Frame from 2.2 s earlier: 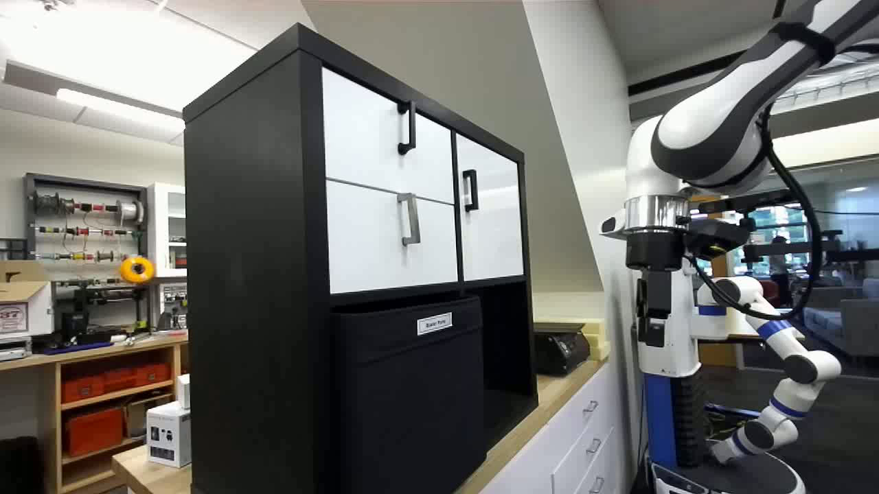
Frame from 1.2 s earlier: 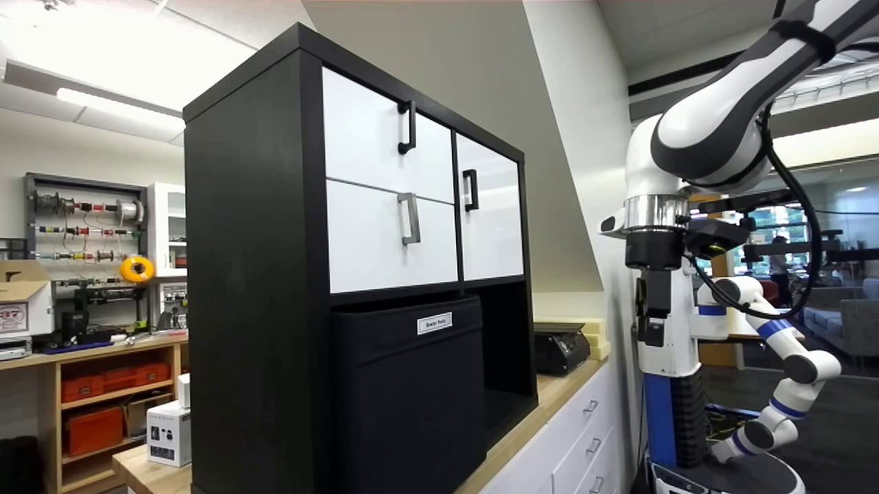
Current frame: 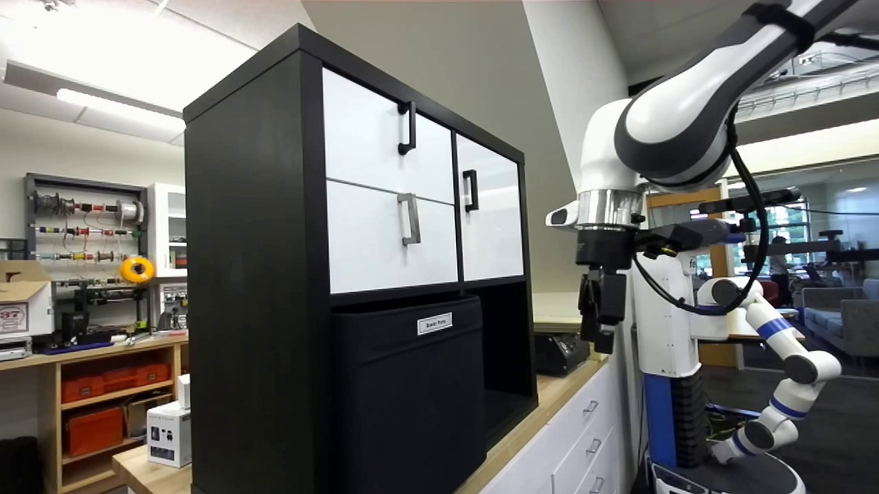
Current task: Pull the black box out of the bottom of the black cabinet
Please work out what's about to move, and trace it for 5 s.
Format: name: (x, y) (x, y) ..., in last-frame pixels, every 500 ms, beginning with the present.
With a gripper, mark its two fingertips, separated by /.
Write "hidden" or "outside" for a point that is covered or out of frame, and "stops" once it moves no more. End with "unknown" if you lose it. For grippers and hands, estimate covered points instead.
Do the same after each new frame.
gripper: (588, 340)/(603, 352) (535, 317)/(546, 331) (494, 299)/(509, 317) (471, 287)/(493, 311) (456, 295)/(480, 322) (442, 313)/(466, 341) (442, 325)/(456, 341) (447, 332)/(452, 338) (451, 333)/(456, 338) (460, 334)/(464, 340) (480, 337)/(486, 342)

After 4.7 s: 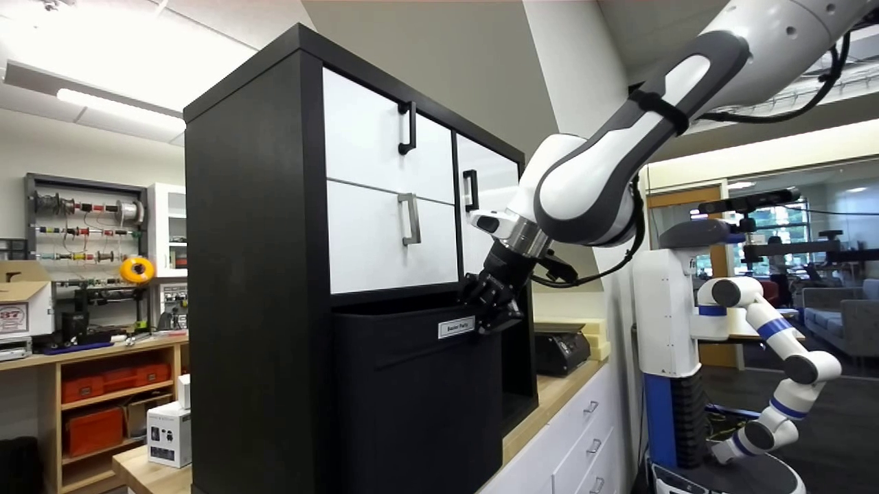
black fabric box with white label: (418, 399) (426, 399) (431, 399) (435, 399) (435, 399) (436, 399) (439, 399) stops
gripper: (468, 335)/(473, 341) (490, 338)/(496, 344) (505, 340)/(511, 346) (511, 342)/(518, 347) (512, 342)/(518, 348) (516, 343)/(522, 349) (523, 345)/(530, 351) (530, 346)/(537, 352) (538, 348)/(545, 354) (535, 343)/(549, 357) (528, 316)/(561, 345)

